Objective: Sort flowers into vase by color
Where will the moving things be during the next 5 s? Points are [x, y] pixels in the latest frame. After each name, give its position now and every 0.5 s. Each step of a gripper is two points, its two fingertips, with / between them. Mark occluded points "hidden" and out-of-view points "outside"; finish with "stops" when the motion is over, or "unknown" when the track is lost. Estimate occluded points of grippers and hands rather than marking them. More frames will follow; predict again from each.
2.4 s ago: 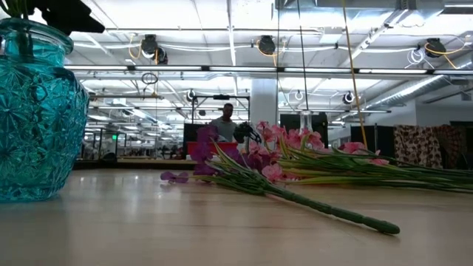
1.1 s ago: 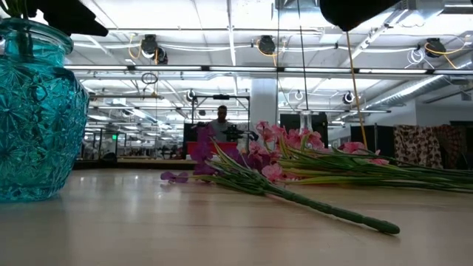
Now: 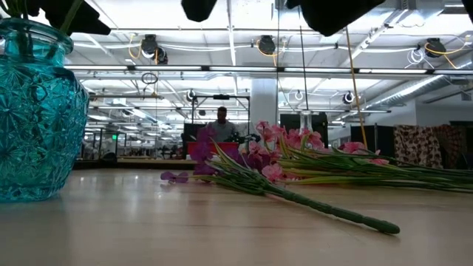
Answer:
green flower stem: [65, 27] [60, 29] [61, 33] [60, 38] [58, 43] stops
robot's left gripper: [109, 29]/[98, 16] [109, 29]/[98, 16] [109, 29]/[98, 16] [109, 29]/[98, 16] [109, 29]/[98, 16] [109, 29]/[98, 16] [106, 48]/[95, 37] [106, 53]/[95, 39] [108, 61]/[96, 44] [108, 72]/[95, 57] [108, 73]/[95, 59]
robot's right gripper: outside outside outside outside outside outside/[75, 15] outside/[83, 23] outside/[133, 31] [228, 116]/[258, 125] [230, 174]/[268, 174] [221, 195]/[255, 193]

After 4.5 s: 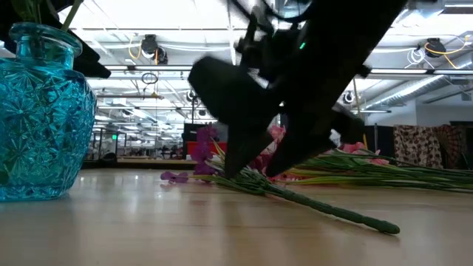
purple flower sprig: [253, 180] [251, 180] [236, 160] [219, 108] [225, 6] hidden hidden hidden hidden hidden hidden
robot's left gripper: [108, 72]/[95, 57] [108, 73]/[95, 59] [107, 74]/[96, 59] [108, 71]/[97, 55] [115, 36]/[102, 14] outside outside outside outside outside outside
robot's right gripper: [230, 174]/[268, 174] [221, 195]/[255, 193] [238, 186]/[243, 186] [232, 119]/[233, 119] outside outside outside outside outside outside outside

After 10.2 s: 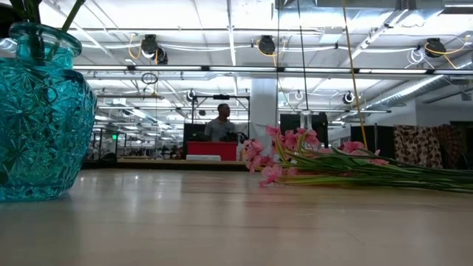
teal cut-glass vase: [45, 115] [45, 115] [45, 115] [45, 115] [50, 114] [54, 114] stops
green flower stem: [57, 46] [57, 46] [57, 46] [61, 46] [68, 49] stops
purple flower sprig: hidden [71, 6] [63, 14] [62, 28] [58, 48] [56, 58] [54, 68] [53, 75] stops
robot's left gripper: outside outside outside outside outside outside outside outside outside outside [88, 39]/[75, 31]
robot's right gripper: outside outside outside outside outside outside outside outside/[105, 15] outside/[147, 10] [289, 43]/[291, 64] [392, 121]/[376, 117]

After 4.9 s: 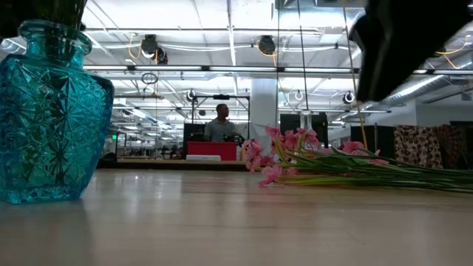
pink flower sprig: [333, 166] [333, 166] [336, 168] [310, 146] [293, 57] [317, 25] [281, 20] [248, 23] [242, 24] stops
robot's left gripper: [85, 22]/[69, 10] [99, 75]/[92, 73] [106, 99]/[104, 100] [106, 99]/[105, 101] [101, 107]/[95, 108] [123, 93]/[119, 99] [166, 50]/[163, 49] [194, 36]/[193, 30] [228, 43]/[229, 37] [244, 48]/[246, 42] [245, 49]/[246, 48]
robot's right gripper: [372, 101]/[360, 101] [364, 172]/[358, 165] [358, 193]/[357, 189] [337, 174]/[337, 174] [316, 48]/[316, 48] outside outside outside outside outside outside

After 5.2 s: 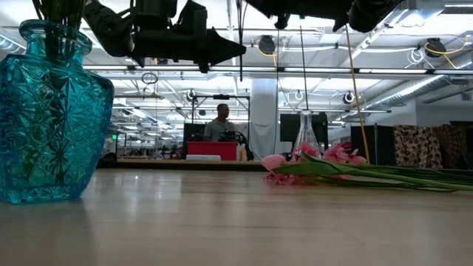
pink flower sprig: [241, 25] [239, 30] [240, 26] [243, 25] [246, 31] [244, 32] [244, 33] [243, 33] [247, 32] [252, 31] [285, 35]
robot's left gripper: [245, 50]/[245, 49] [242, 56]/[242, 56] [243, 48]/[244, 48] [247, 47]/[247, 47] [251, 58]/[251, 57] [250, 61]/[250, 60] [248, 64]/[248, 64] [248, 67]/[248, 66] [247, 67]/[247, 67] [247, 71]/[249, 67] [244, 81]/[251, 71]
robot's right gripper: outside [258, 22]/[264, 32] [256, 13]/[262, 25] outside outside/[257, 6] outside/[230, 3] [234, 3]/[240, 9] outside/[240, 4] [238, 1]/[242, 4] [244, 1]/[244, 1] [278, 13]/[278, 13]

